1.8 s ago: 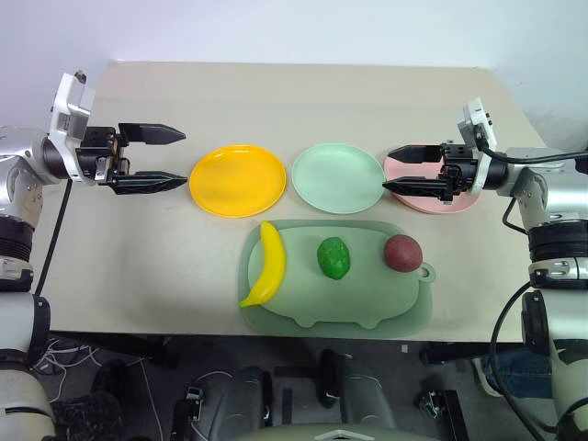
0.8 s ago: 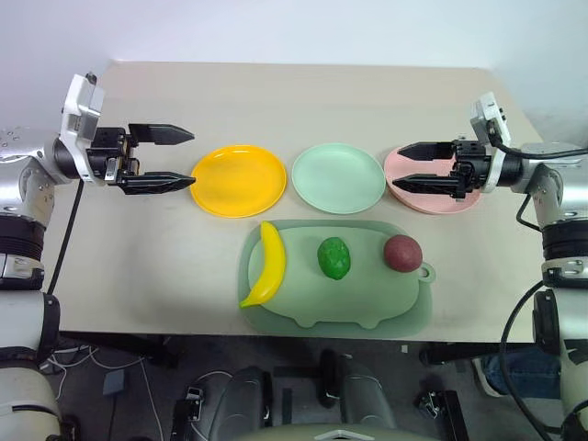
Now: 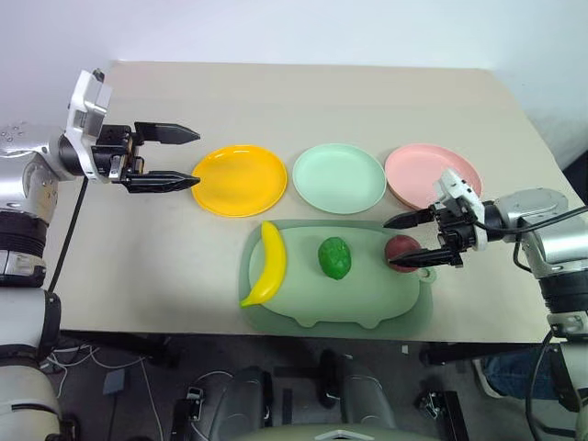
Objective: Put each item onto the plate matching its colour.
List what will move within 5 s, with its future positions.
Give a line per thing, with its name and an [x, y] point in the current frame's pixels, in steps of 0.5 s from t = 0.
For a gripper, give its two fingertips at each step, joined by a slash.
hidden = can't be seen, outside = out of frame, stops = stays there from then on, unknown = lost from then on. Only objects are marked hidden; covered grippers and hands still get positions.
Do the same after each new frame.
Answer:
dark red round fruit: [403, 254] [404, 253] [404, 253] [411, 203] [424, 173] [436, 174] [438, 175] [440, 175] [438, 176] [435, 174] [433, 173]
left gripper: [200, 137]/[201, 180] [199, 142]/[198, 186] [198, 147]/[195, 191] stops
right gripper: [383, 226]/[388, 262] [384, 232]/[390, 268] [386, 239]/[391, 275] [397, 191]/[392, 218] [415, 161]/[403, 176] [413, 169]/[395, 192] [367, 206]/[364, 239] [335, 228]/[338, 268] [324, 231]/[326, 272] [319, 240]/[320, 281] [323, 245]/[325, 281]

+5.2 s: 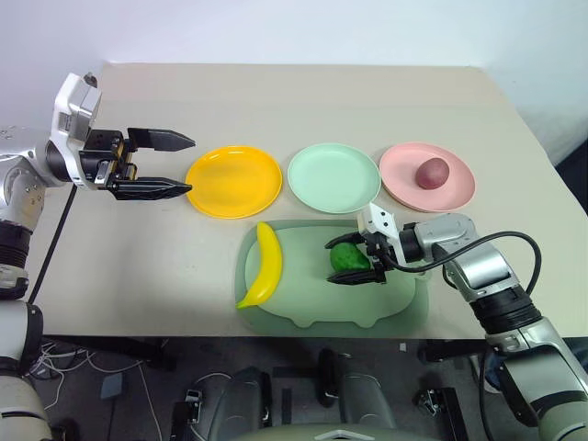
green lime: [349, 260] [347, 173] [341, 182] [343, 189] stops
left gripper: [196, 144]/[193, 187] [196, 144]/[193, 187] [197, 145]/[194, 188] [200, 147]/[196, 190] [218, 163]/[217, 204] [238, 186]/[244, 226] [250, 199]/[254, 241] [259, 211]/[254, 256] [264, 228]/[249, 273] [279, 235]/[258, 276] [278, 233]/[252, 271]
right gripper: [324, 246]/[326, 279] [333, 154]/[319, 181] [345, 158]/[327, 184] [377, 168]/[369, 200] [397, 172]/[393, 208] [392, 175]/[388, 209] [390, 175]/[386, 208] [388, 174]/[385, 207] stops

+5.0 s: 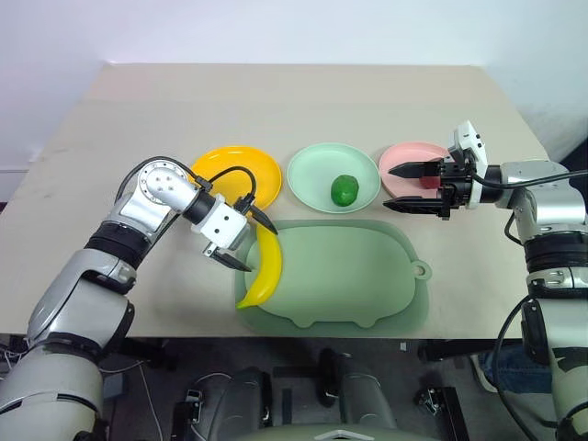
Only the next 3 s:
yellow banana: [266, 266] [273, 269] [281, 272] [279, 225] [250, 169] [238, 172] [231, 175]
left gripper: [277, 233]/[252, 271] [282, 242]/[261, 270] [282, 249]/[268, 268] [273, 211]/[267, 228] [240, 164]/[244, 180] [221, 163]/[227, 182] [209, 158]/[217, 183]
right gripper: [388, 172]/[382, 203] [387, 169]/[381, 201] [387, 168]/[380, 200] [387, 166]/[380, 198] [388, 164]/[380, 196] stops

